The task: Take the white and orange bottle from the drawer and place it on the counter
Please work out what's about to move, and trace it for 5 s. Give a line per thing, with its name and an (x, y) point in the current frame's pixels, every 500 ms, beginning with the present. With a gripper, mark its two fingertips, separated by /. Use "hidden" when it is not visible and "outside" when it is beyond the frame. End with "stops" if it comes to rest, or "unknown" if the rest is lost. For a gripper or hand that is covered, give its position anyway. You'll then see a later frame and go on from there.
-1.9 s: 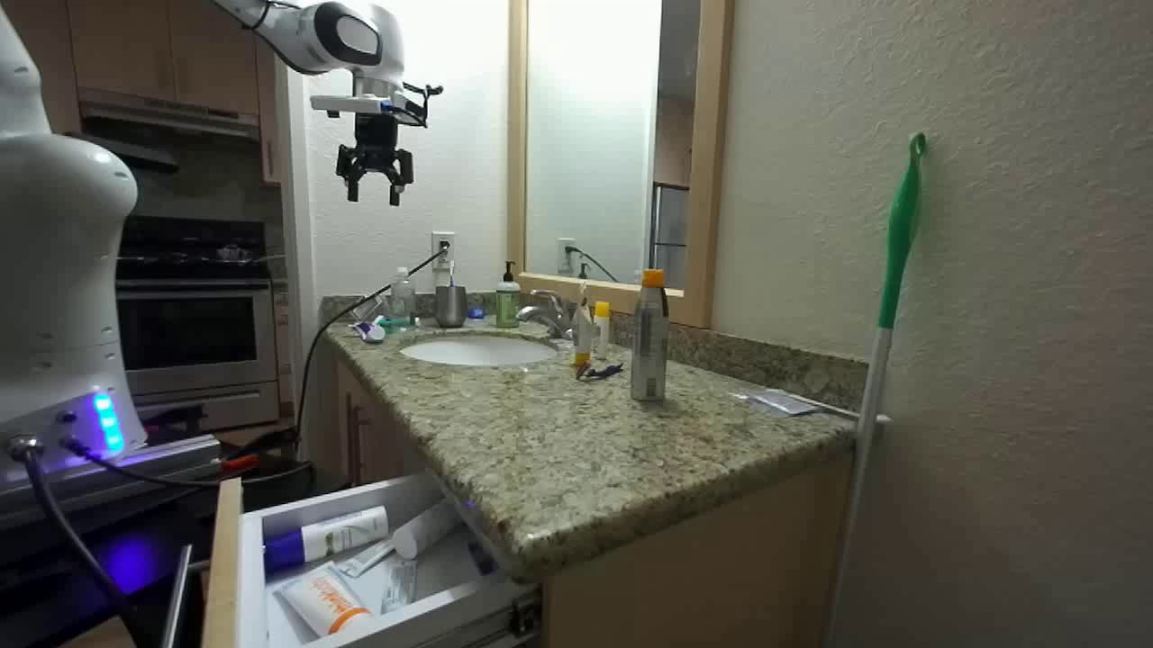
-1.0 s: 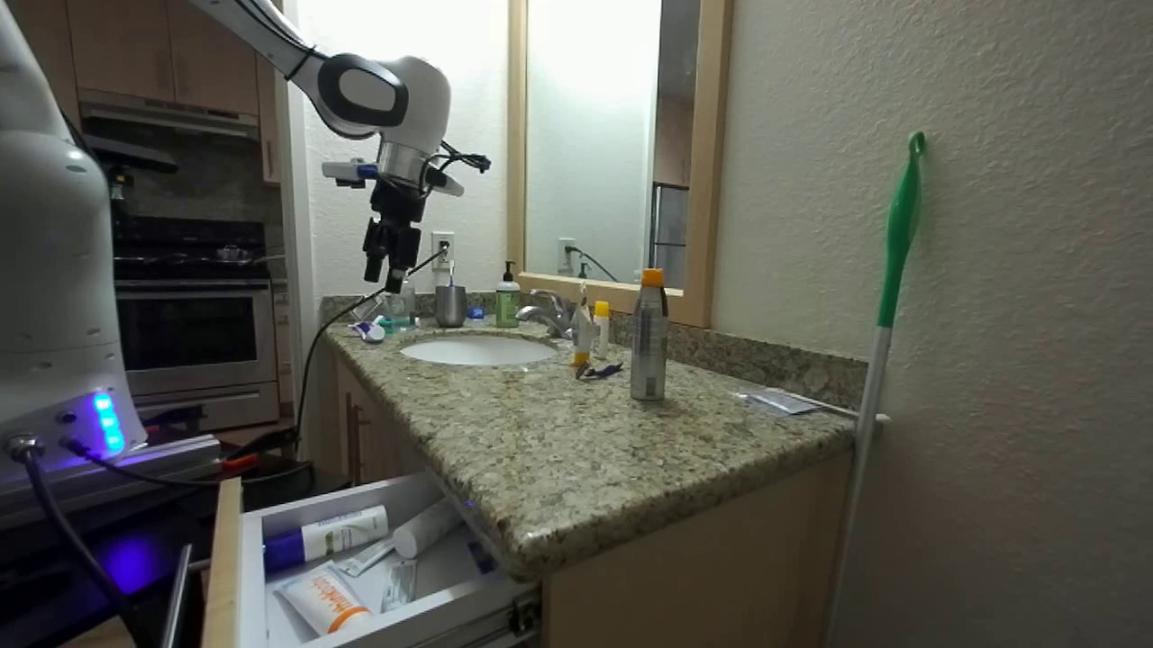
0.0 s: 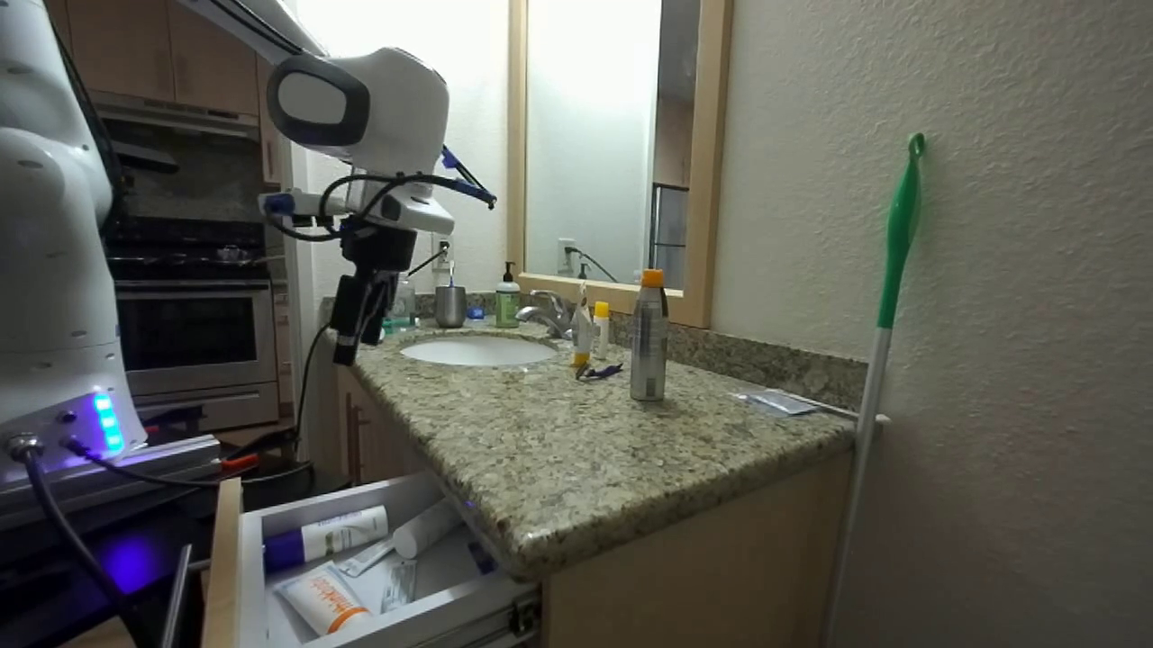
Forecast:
small silver sachet: (400, 585) (400, 585) (400, 585) (400, 585) (397, 586) (389, 590) (379, 594) (369, 598) (362, 602) stops
gripper: (347, 361)/(368, 344) (307, 376)/(350, 355) (281, 425)/(356, 400) (280, 514)/(377, 489) (294, 603)/(397, 585) outside/(396, 639) outside/(389, 640) outside/(387, 636) (333, 605)/(393, 577) (330, 516)/(393, 480) (247, 540)/(325, 501)

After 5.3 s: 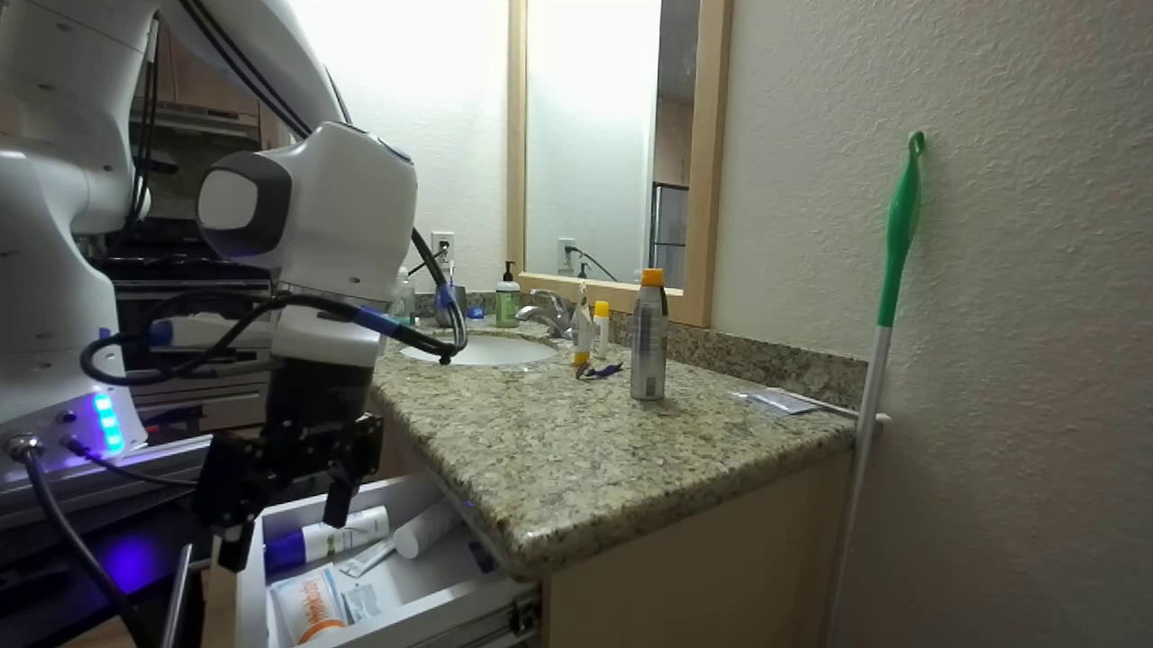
white and orange tube: (314, 612) (315, 611) (319, 608) (317, 610) (315, 611) (314, 612) (314, 612) (314, 612) (314, 612) (317, 611) (332, 597)
gripper: (233, 563)/(325, 525) (264, 624)/(366, 585) (275, 624)/(362, 592) (270, 622)/(368, 588) (253, 617)/(357, 582) (259, 617)/(362, 581) (290, 613)/(390, 576) (278, 616)/(374, 583) (278, 626)/(373, 593) (295, 635)/(373, 608) (322, 627)/(362, 613)

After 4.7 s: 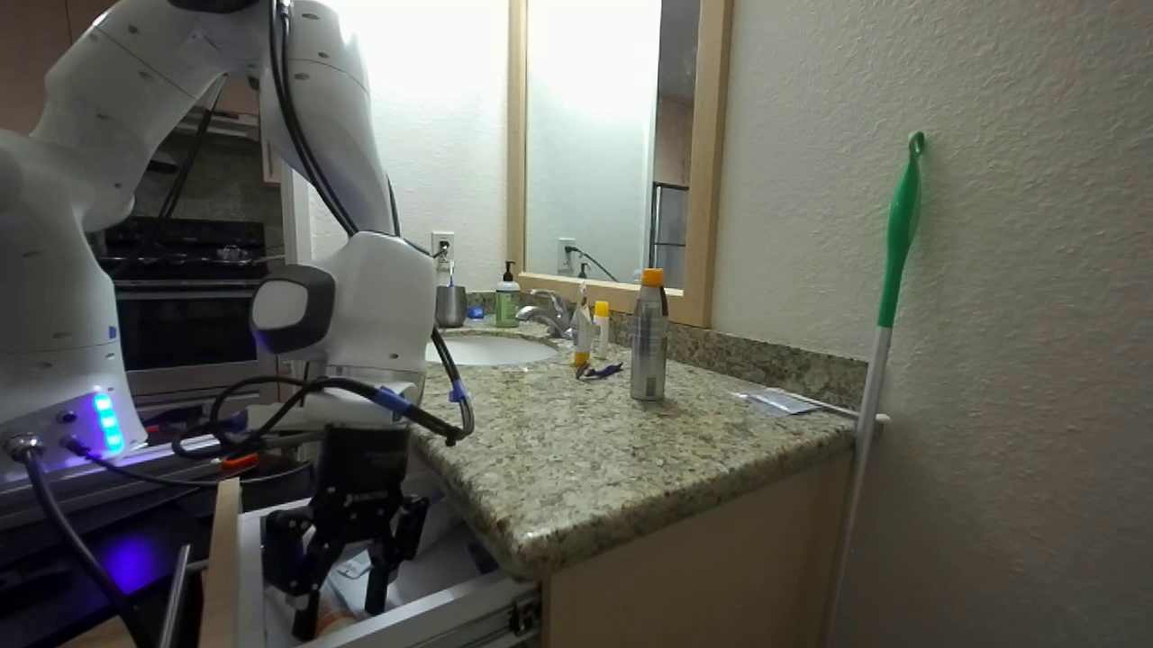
white and orange tube: (319, 610) (339, 590) (369, 483) (375, 289) (424, 159) (422, 142) (450, 191) (464, 232) (478, 253) (501, 277) (516, 294)
gripper: (305, 635)/(369, 612) (334, 614)/(358, 606) (376, 503)/(390, 498) (385, 309)/(396, 304) (445, 173)/(452, 168) (439, 166)/(445, 162) (462, 221)/(468, 218) (466, 253)/(474, 252) (472, 276)/(481, 276) (503, 303)/(511, 302) (500, 304)/(508, 304)

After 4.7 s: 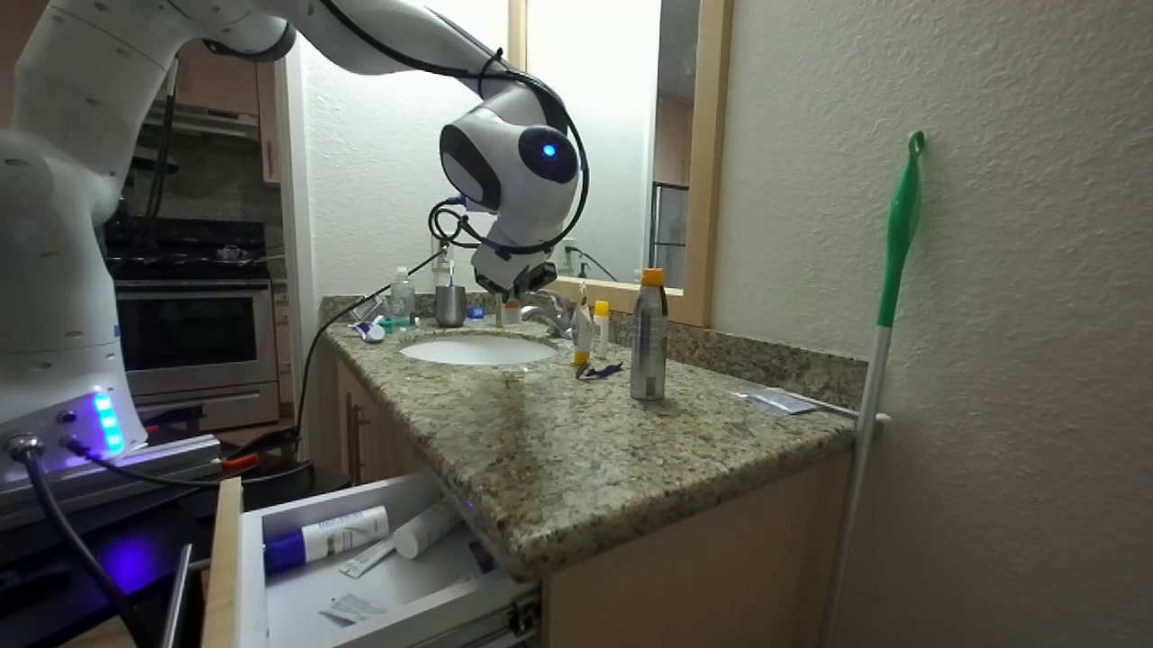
white and orange tube: (508, 284) (519, 299) (531, 314) (543, 320) (550, 320) (548, 320) (545, 327) stops
gripper: (503, 303)/(511, 303) (500, 306)/(508, 307) (529, 331)/(537, 332) (536, 332)/(544, 332) (541, 333)/(549, 333) (532, 334)/(539, 334) (536, 340)/(544, 339) (531, 343)/(539, 343) (535, 344)/(542, 344) (532, 344)/(544, 344) (523, 352)/(560, 351)

